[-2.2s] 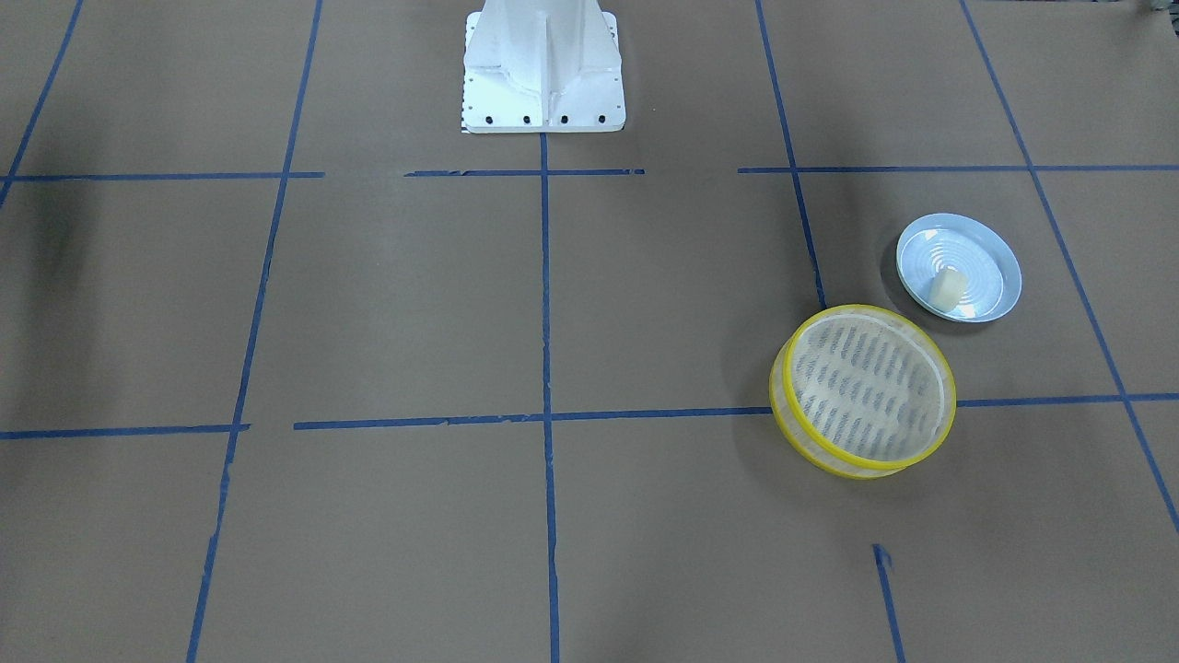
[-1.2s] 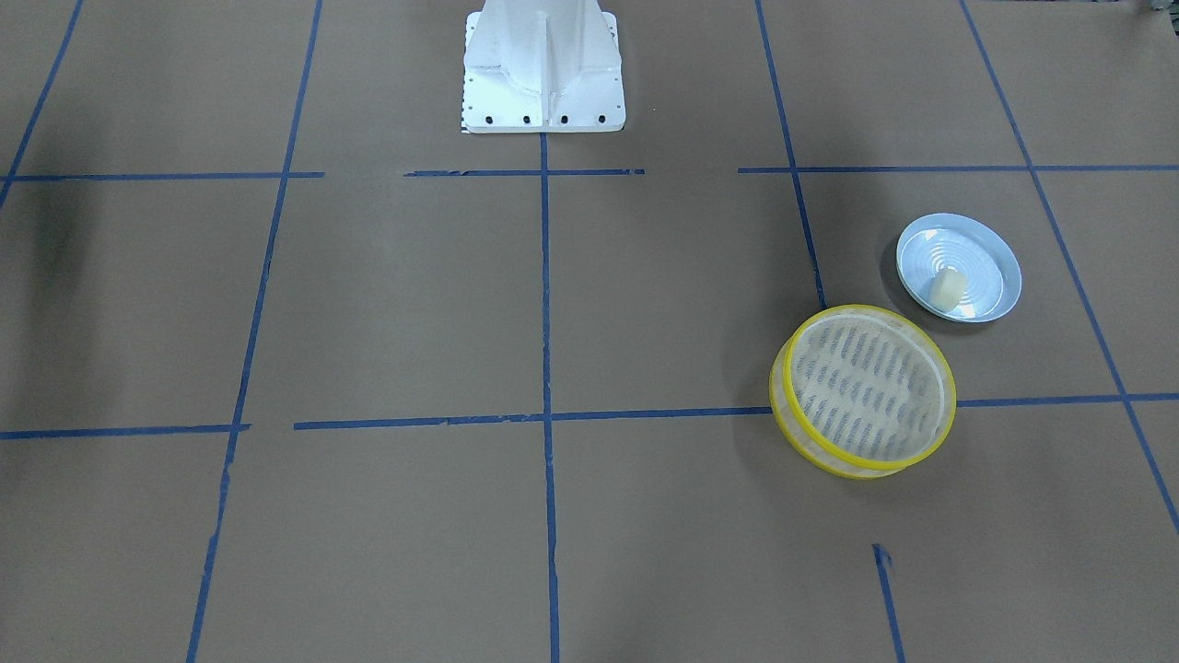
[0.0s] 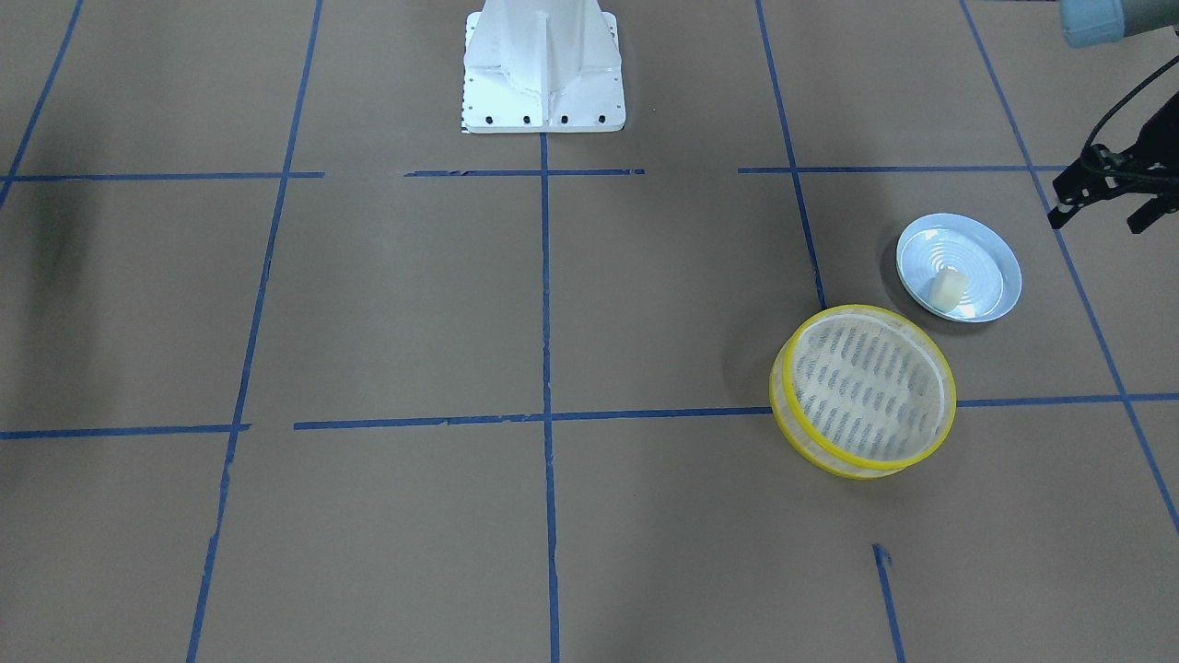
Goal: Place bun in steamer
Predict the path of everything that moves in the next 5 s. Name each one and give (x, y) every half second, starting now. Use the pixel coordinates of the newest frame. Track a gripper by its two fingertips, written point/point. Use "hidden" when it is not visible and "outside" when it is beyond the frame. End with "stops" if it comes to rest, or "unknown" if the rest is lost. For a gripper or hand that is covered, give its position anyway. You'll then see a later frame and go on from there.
white bun: (947, 289) (947, 289) (947, 289) (947, 289) (947, 289) (947, 289) (948, 289) (950, 289) (1001, 262) (1057, 231) (1050, 262)
robot's left gripper: (1134, 229)/(1056, 224) (1057, 258)/(989, 257) (1022, 282)/(960, 281) (999, 280)/(939, 278) (989, 283)/(931, 279) (986, 287)/(931, 282) (974, 288)/(936, 284) (962, 287)/(947, 285) (971, 255)/(956, 253) (1063, 225)/(1044, 223) (1060, 252)/(1037, 251)

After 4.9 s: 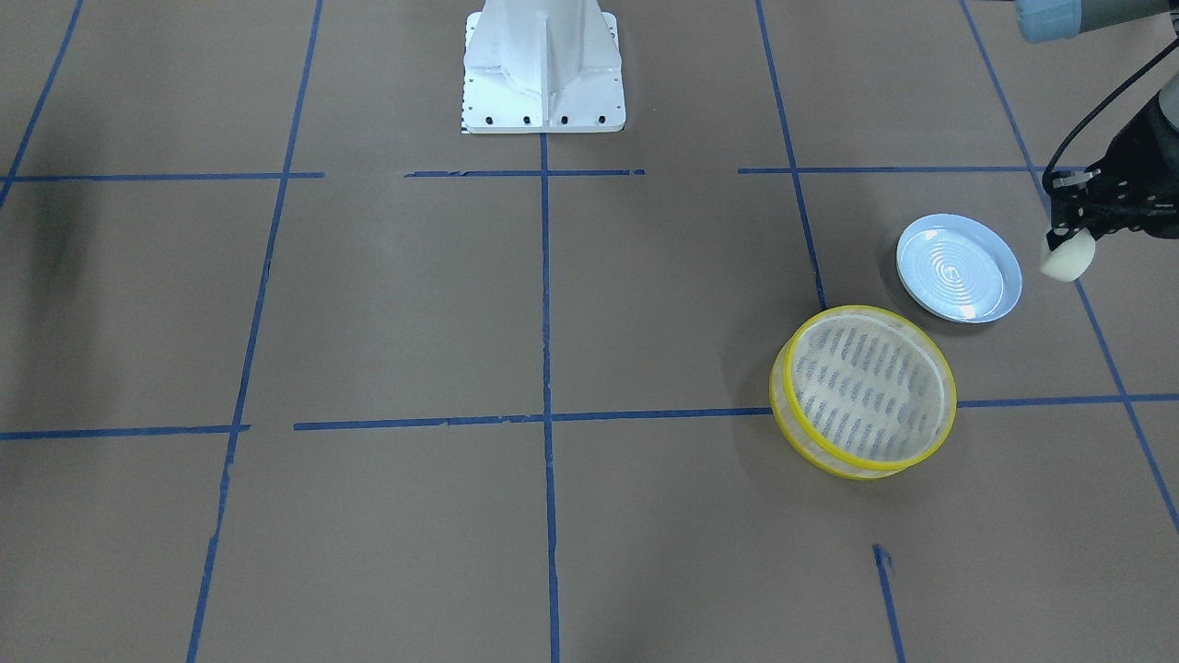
white bun: (1068, 254) (942, 311) (905, 341) (886, 362) (875, 371) (863, 374) stops
robot's left gripper: (1070, 244)/(1047, 243) (942, 299)/(922, 298) (892, 347)/(874, 346) (889, 365)/(872, 364) (877, 370)/(860, 368) (876, 371)/(848, 369) (896, 368)/(831, 361) (1005, 341)/(927, 332) outside outside outside

